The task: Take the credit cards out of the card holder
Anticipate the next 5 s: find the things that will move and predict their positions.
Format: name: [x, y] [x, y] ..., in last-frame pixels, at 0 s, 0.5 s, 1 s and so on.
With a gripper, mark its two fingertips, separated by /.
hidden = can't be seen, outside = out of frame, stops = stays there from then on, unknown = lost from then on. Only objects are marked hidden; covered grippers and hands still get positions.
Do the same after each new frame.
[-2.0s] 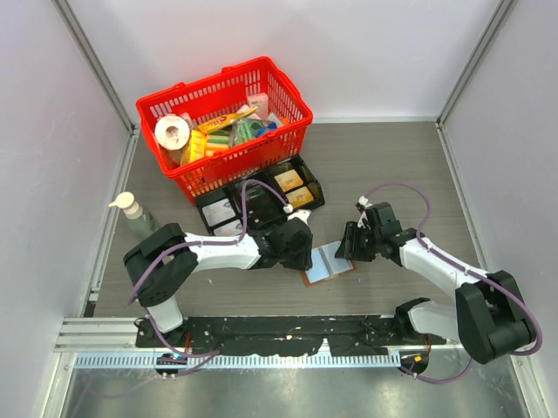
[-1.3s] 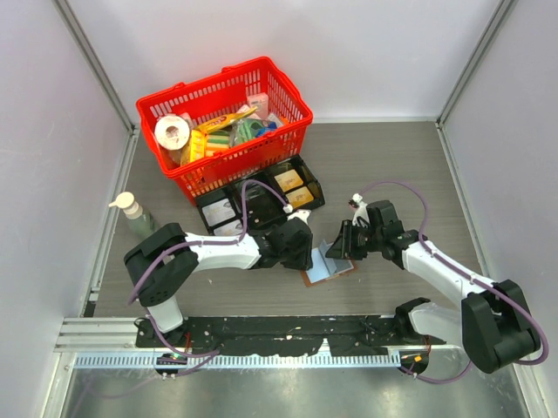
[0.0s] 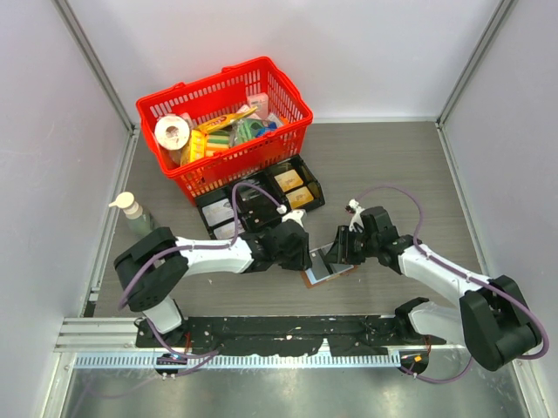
robot's left gripper: [304, 263]/[311, 264] [307, 265]/[311, 265] [307, 265]/[309, 265] [307, 263]/[307, 263] [308, 264]/[312, 264] stops

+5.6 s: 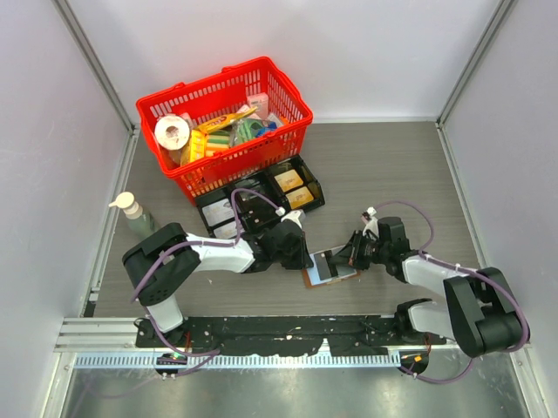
black credit card: [326, 265] [336, 253] [343, 239] [319, 257] [310, 263] [287, 234] hidden hidden hidden [251, 190] [251, 190]
robot's left gripper: [312, 264]/[312, 264] [312, 264]/[312, 264] [287, 238]/[307, 240] [288, 236]/[303, 250] [300, 253]/[303, 259] [287, 235]/[287, 235] [248, 203]/[248, 203] [257, 197]/[263, 195] [240, 190]/[263, 184] [286, 233]/[308, 237] [304, 267]/[319, 270]
robot's right gripper: [332, 260]/[332, 260] [348, 245]/[349, 245] [349, 232]/[349, 232] [321, 248]/[321, 248] [310, 256]/[310, 256] [307, 248]/[319, 235] [322, 234]/[344, 227] [330, 232]/[353, 228] [333, 229]/[360, 228] [330, 240]/[351, 239] [330, 257]/[345, 256]

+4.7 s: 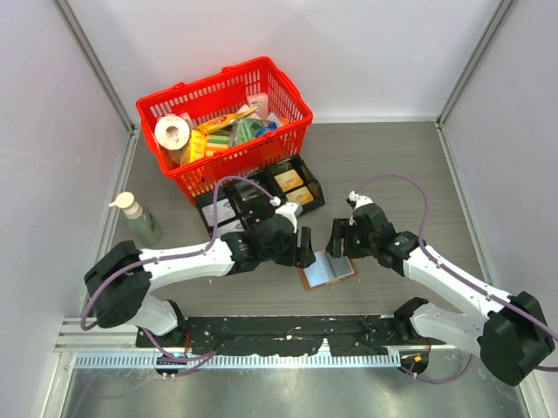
black credit card: [337, 262] [339, 262] [340, 262] [338, 262] [337, 262] [337, 262] [337, 262] [337, 262] [334, 261] [330, 259] [323, 261]
robot's left gripper: [295, 254]/[315, 258] [307, 273]/[317, 276] [306, 272]/[316, 274] [305, 271]/[314, 273] stops
robot's right gripper: [327, 249]/[346, 248] [333, 259]/[346, 258] [338, 259]/[352, 259] [340, 261]/[349, 261] [335, 260]/[344, 260] [332, 256]/[346, 255] [335, 257]/[348, 256] [335, 260]/[348, 259] [337, 261]/[343, 260] [332, 257]/[335, 256] [322, 262]/[325, 261]

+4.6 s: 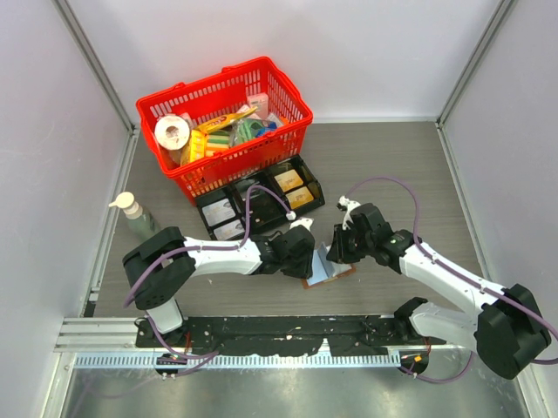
black credit card: [325, 259] [322, 262] [320, 264] stops
robot's left gripper: [304, 272]/[311, 273] [303, 271]/[311, 273] [303, 271]/[310, 272] [289, 263]/[298, 264] [301, 262]/[308, 262] [305, 265]/[309, 265] [304, 265]/[307, 265] [313, 260]/[318, 260] [307, 264]/[310, 264] stops

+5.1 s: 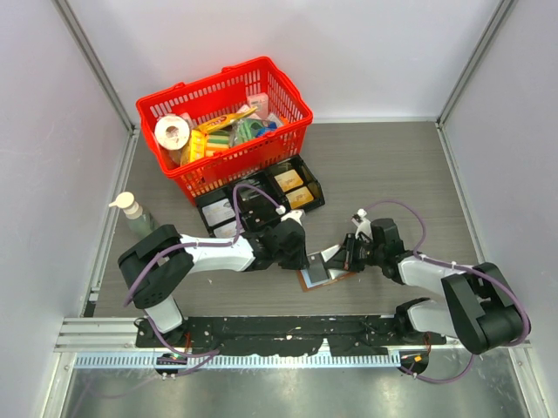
black credit card: [317, 267] [317, 267] [317, 267] [319, 267] [320, 266] [320, 266] [329, 254] [338, 241] [336, 234] [323, 234] [310, 234]
robot's left gripper: [305, 264]/[308, 264] [305, 264]/[307, 264] [304, 264]/[306, 264] [304, 264]/[306, 264] [304, 264]/[306, 265] [304, 264]/[306, 265] [304, 265]/[306, 265] [293, 262]/[307, 263] [291, 227]/[310, 241] [311, 234]/[318, 255] [314, 251]/[314, 251]
robot's right gripper: [326, 265]/[326, 265] [328, 263]/[329, 264] [325, 264]/[326, 265] [328, 263]/[328, 263] [328, 263]/[330, 264] [327, 263]/[327, 263] [340, 257]/[340, 257] [351, 238]/[351, 238] [340, 234]/[340, 234] [328, 246]/[328, 246] [326, 250]/[330, 242]

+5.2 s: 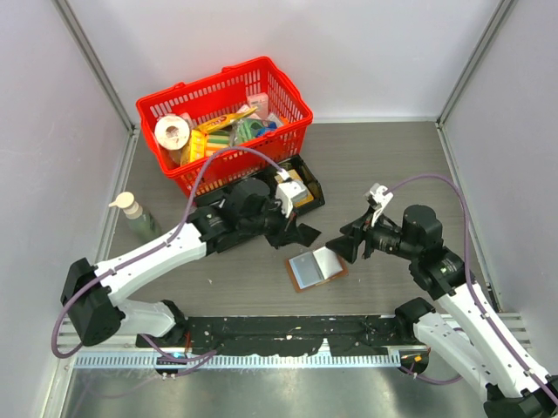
black credit card: [304, 234] hidden hidden hidden hidden [251, 189] stops
robot's left gripper: [302, 237]/[302, 237] [257, 203]/[257, 203] [267, 200]/[267, 200] [261, 203]/[270, 200] [244, 199]/[268, 194] [229, 234]/[256, 231] [226, 239]/[252, 237] [237, 245]/[262, 243] [248, 249]/[272, 248] [252, 252]/[277, 252] [256, 251]/[280, 249]
robot's right gripper: [327, 243]/[339, 229] [335, 232]/[353, 223] [336, 231]/[355, 222] [336, 231]/[355, 222] [333, 233]/[352, 225] [314, 254]/[329, 247] [306, 275]/[318, 269] [300, 279]/[313, 271] [306, 278]/[314, 273] [315, 268]/[315, 268] [309, 273]/[326, 264]

